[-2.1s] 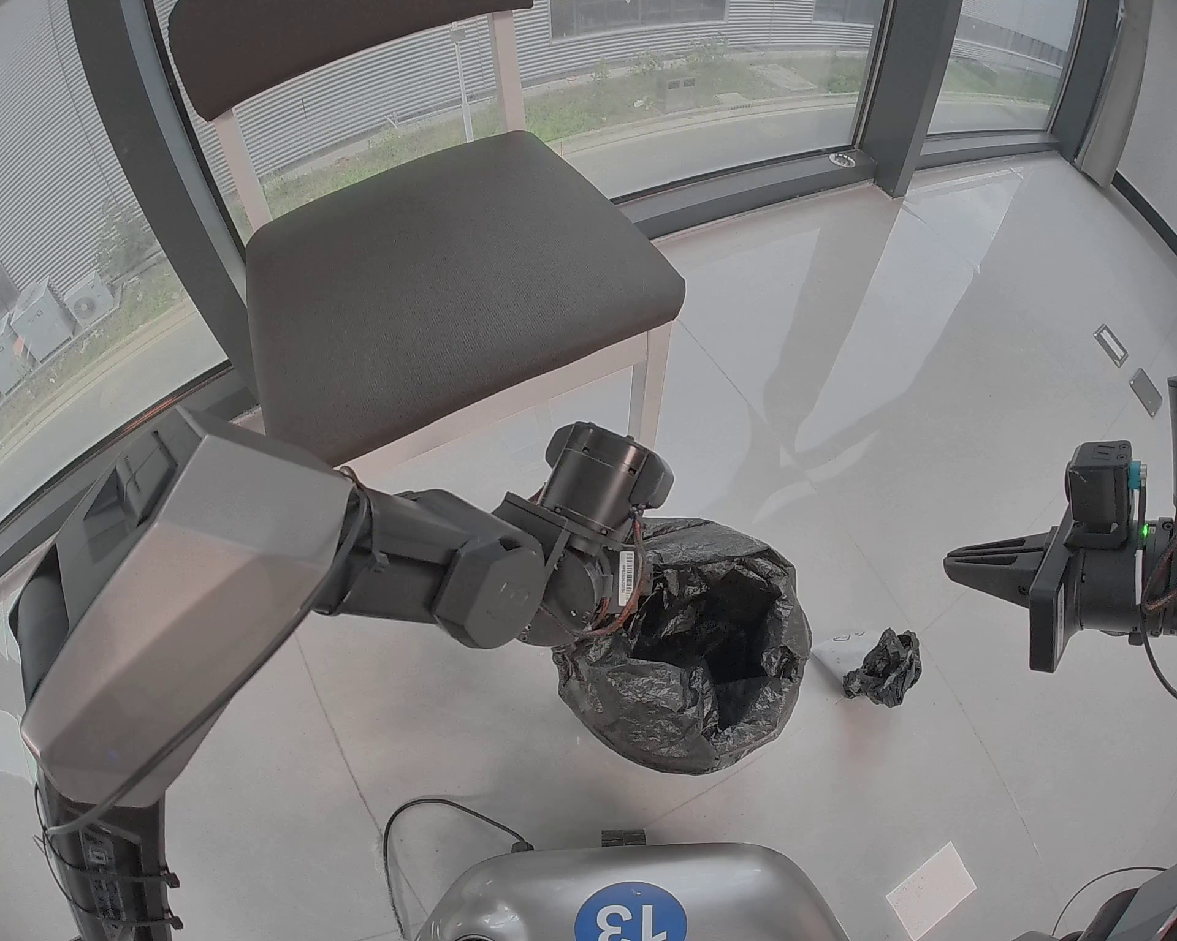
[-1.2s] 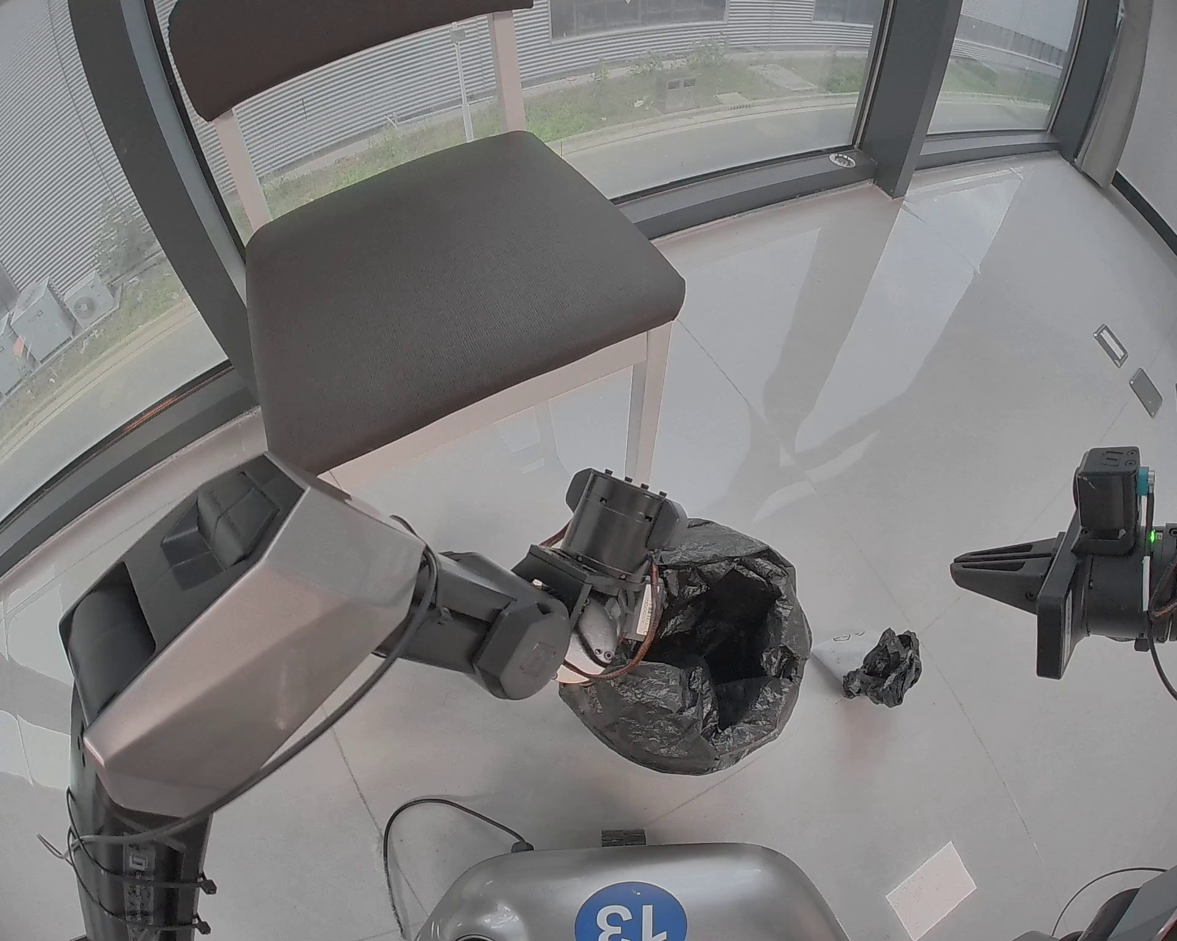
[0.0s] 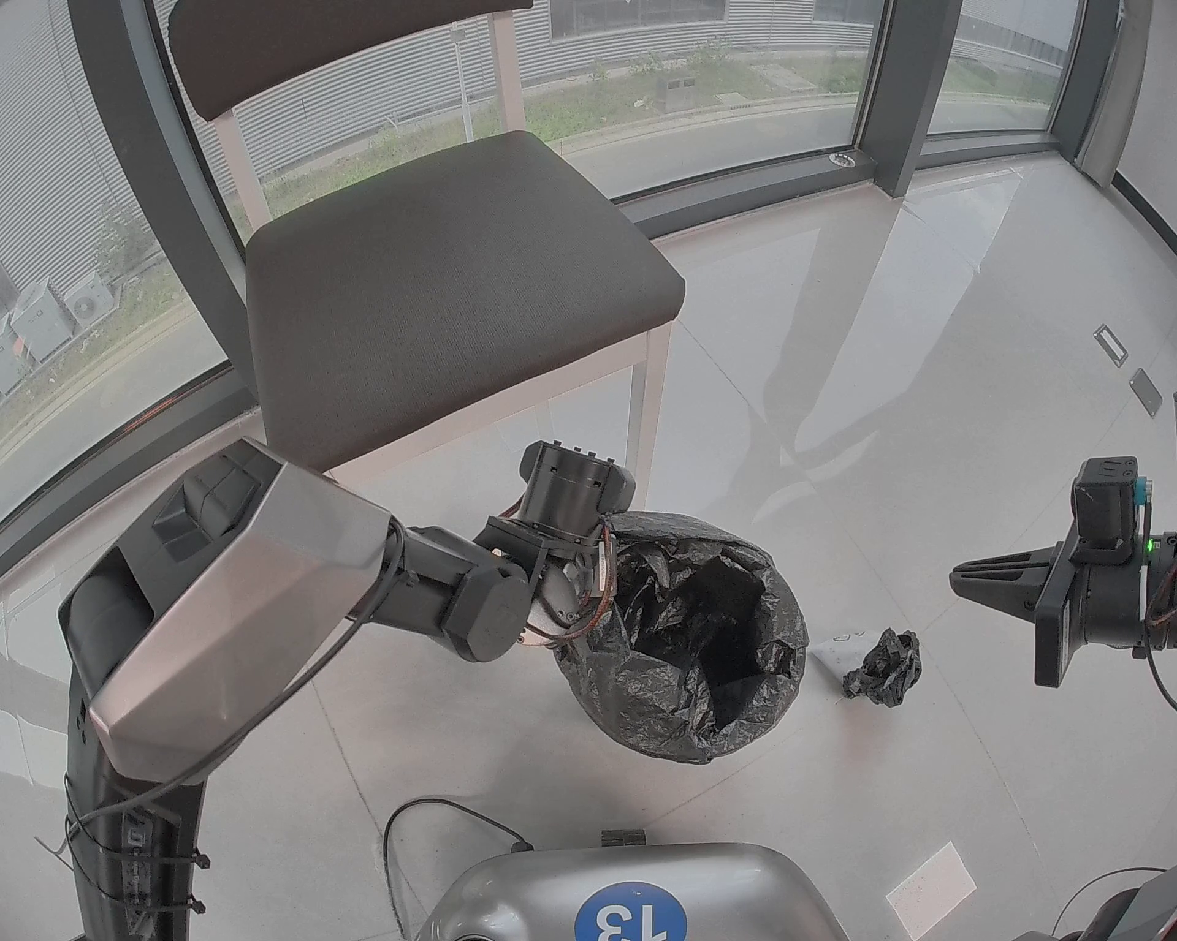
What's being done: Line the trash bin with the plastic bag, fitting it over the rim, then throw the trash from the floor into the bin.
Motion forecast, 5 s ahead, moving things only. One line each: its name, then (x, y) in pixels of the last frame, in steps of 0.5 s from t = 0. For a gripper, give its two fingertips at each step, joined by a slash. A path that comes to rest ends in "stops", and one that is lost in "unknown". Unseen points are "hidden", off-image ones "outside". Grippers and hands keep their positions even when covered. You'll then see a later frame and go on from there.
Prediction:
black plastic bin bag: (680, 636) (684, 638) (683, 641) (681, 645) (683, 650) (689, 657) (695, 665) stops
round trash bin: (680, 640) (684, 641) (683, 645) (681, 648) (683, 653) (689, 660) (695, 667) stops
robot's left gripper: (562, 551)/(566, 551) (528, 547)/(607, 546) (541, 554)/(638, 551) (498, 543)/(590, 535) (507, 568)/(596, 563) (510, 583)/(597, 576) (490, 554)/(581, 535) (504, 590)/(594, 570) (557, 570)/(657, 550) (602, 613)/(706, 605) (596, 570)/(704, 555)
robot's right gripper: (952, 585)/(956, 580) (952, 589)/(955, 584) (953, 592)/(956, 587) (955, 604)/(959, 599) (958, 605)/(962, 600) (959, 606)/(963, 601) (961, 608)/(964, 603) (963, 614)/(966, 609) (969, 609)/(972, 604) stops

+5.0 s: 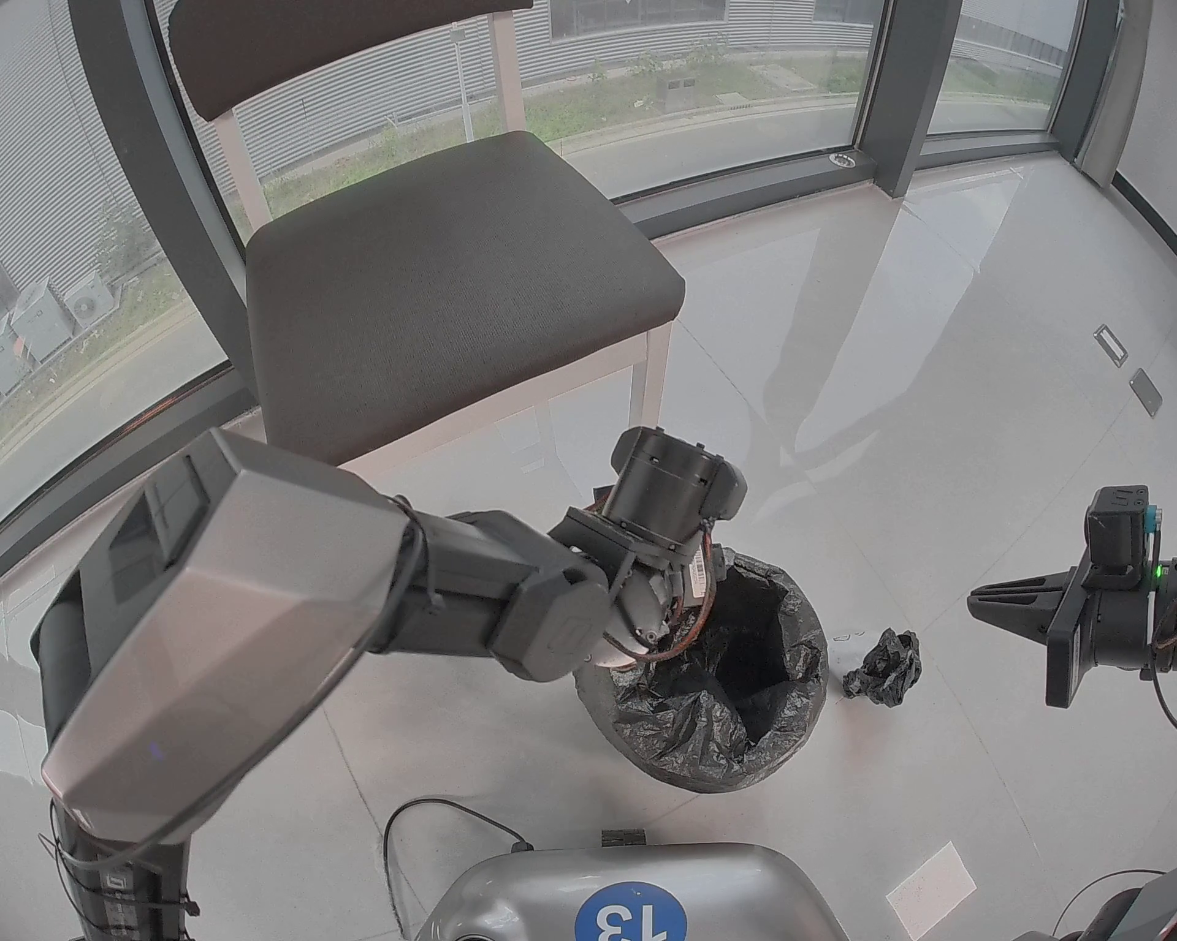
black plastic bin bag: (701, 669) (699, 663) (697, 597) (695, 570) stops
round trash bin: (701, 671) (699, 665) (697, 601) (695, 573) stops
crumpled black and white trash: (874, 667) (874, 662) (868, 603) (864, 581) stops
robot's left gripper: (596, 570)/(704, 555) (571, 525)/(684, 503) (575, 531)/(691, 513) (545, 546)/(657, 542) (563, 555)/(667, 552) (552, 566)/(649, 562) (559, 596)/(653, 596) (527, 616)/(623, 617) (553, 549)/(653, 533) (546, 459)/(657, 432) (528, 405)/(645, 370)
robot's right gripper: (970, 608)/(974, 603) (953, 613)/(957, 609) (951, 616)/(955, 612) (951, 616)/(955, 612) (953, 618)/(957, 614) (955, 615)/(959, 610) (956, 615)/(960, 611) (957, 613)/(961, 609) (967, 599)/(971, 595) (945, 564)/(949, 561) (901, 547)/(921, 532)

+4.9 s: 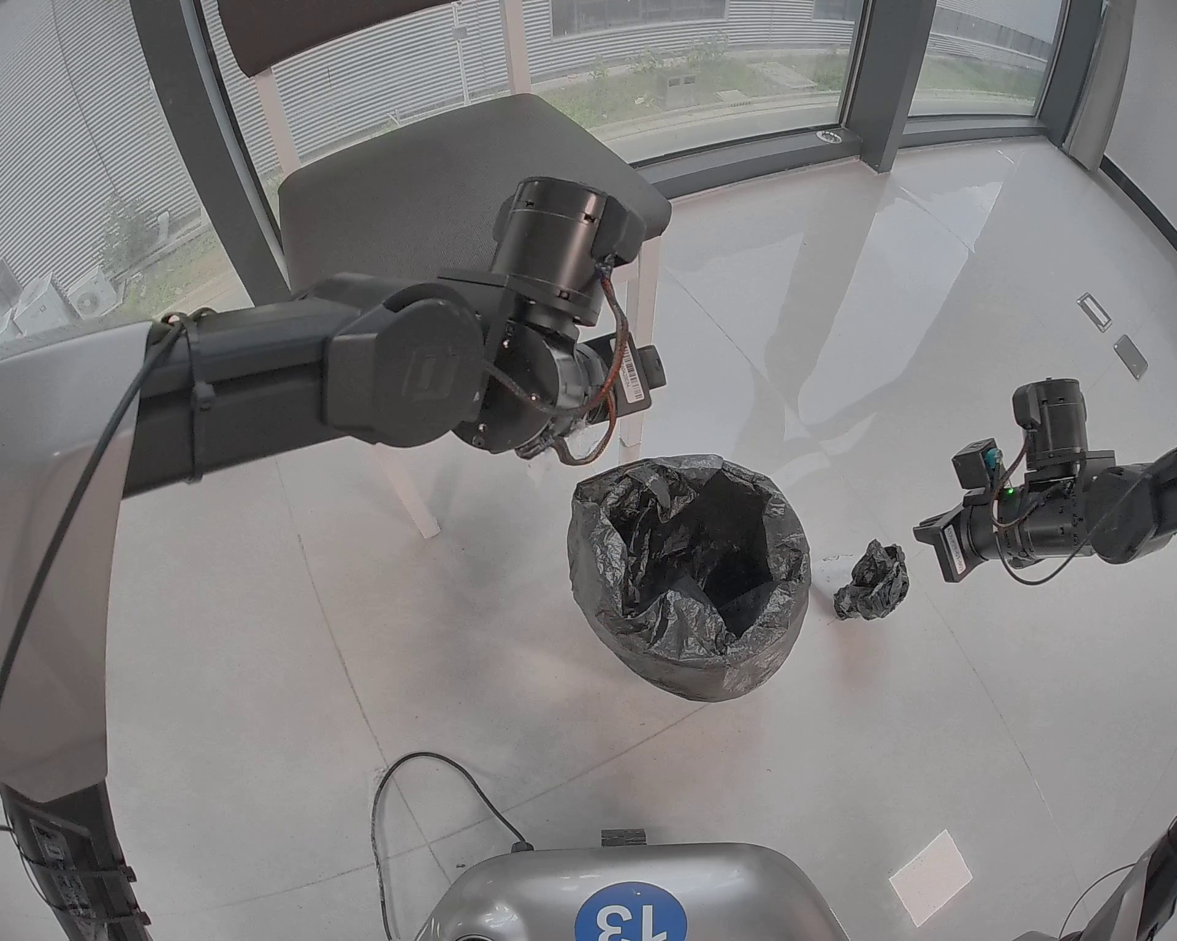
crumpled black and white trash: (864, 581) (864, 581) (864, 581) (863, 589) (869, 588) (908, 486) (894, 452) (834, 504) (777, 538) (741, 522) (726, 579)
robot's left gripper: (532, 413)/(649, 380) (516, 352)/(636, 314) (506, 323)/(627, 284) (498, 315)/(618, 274) (497, 320)/(616, 279) (497, 336)/(615, 298) (471, 378)/(590, 346) (474, 384)/(594, 354) (480, 377)/(601, 346) (486, 364)/(607, 333) (491, 367)/(612, 336)
robot's right gripper: (916, 538)/(922, 534) (881, 575)/(934, 529) (857, 579)/(907, 539) (840, 597)/(888, 562) (870, 585)/(872, 584) (914, 465)/(916, 464) (918, 406)/(921, 404) (853, 554)/(857, 550) (783, 489)/(786, 486) (741, 473)/(745, 470) (696, 507)/(763, 458)

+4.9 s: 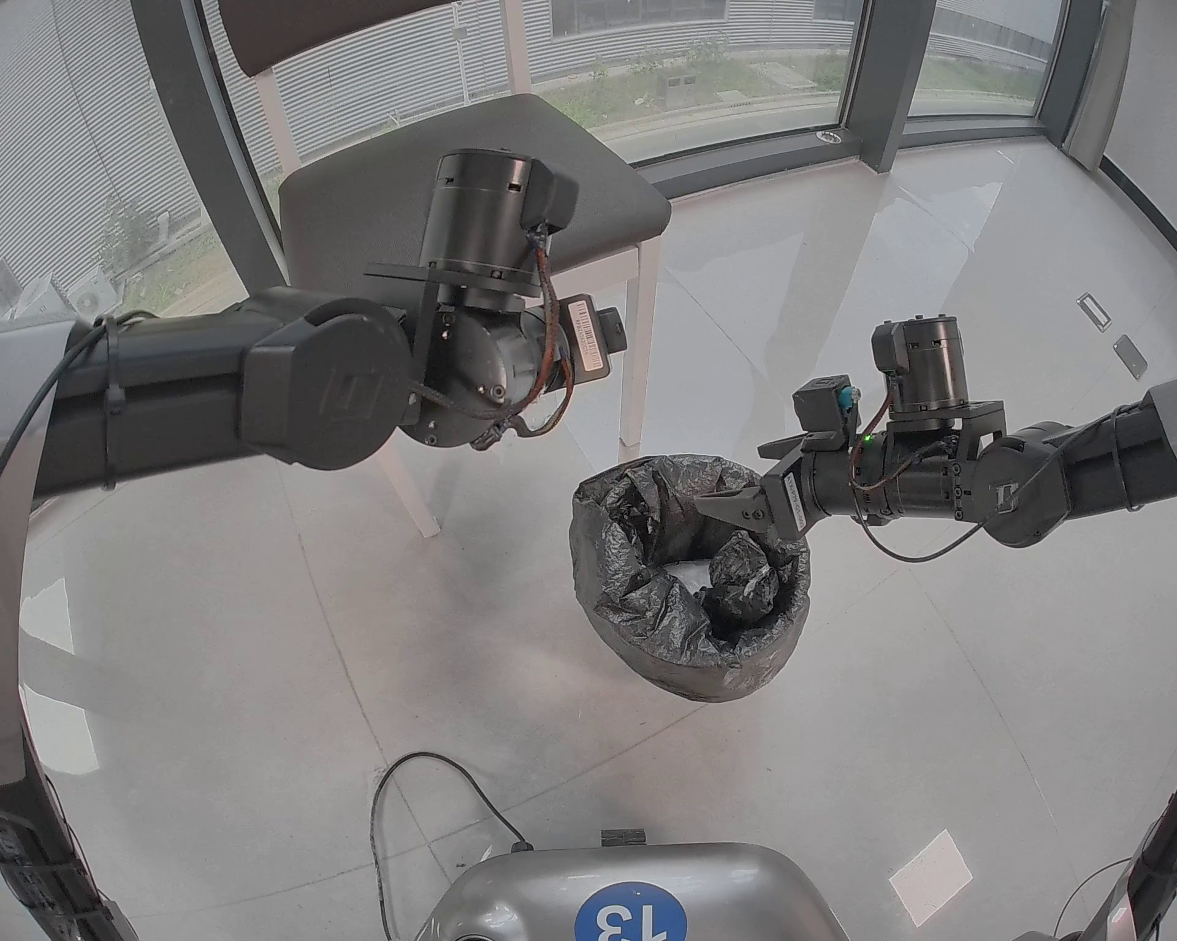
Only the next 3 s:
robot's left gripper: (491, 365)/(612, 334) (473, 374)/(596, 354) (303, 371)/(432, 355) outside/(86, 434) outside outside/(29, 767) (64, 789)/(150, 839)
robot's right gripper: (699, 507)/(761, 461) (738, 481)/(804, 434) (952, 432)/(1025, 396) (1137, 572)/outside (1114, 771)/outside (1101, 805)/(1162, 756) (1100, 806)/(1160, 757)

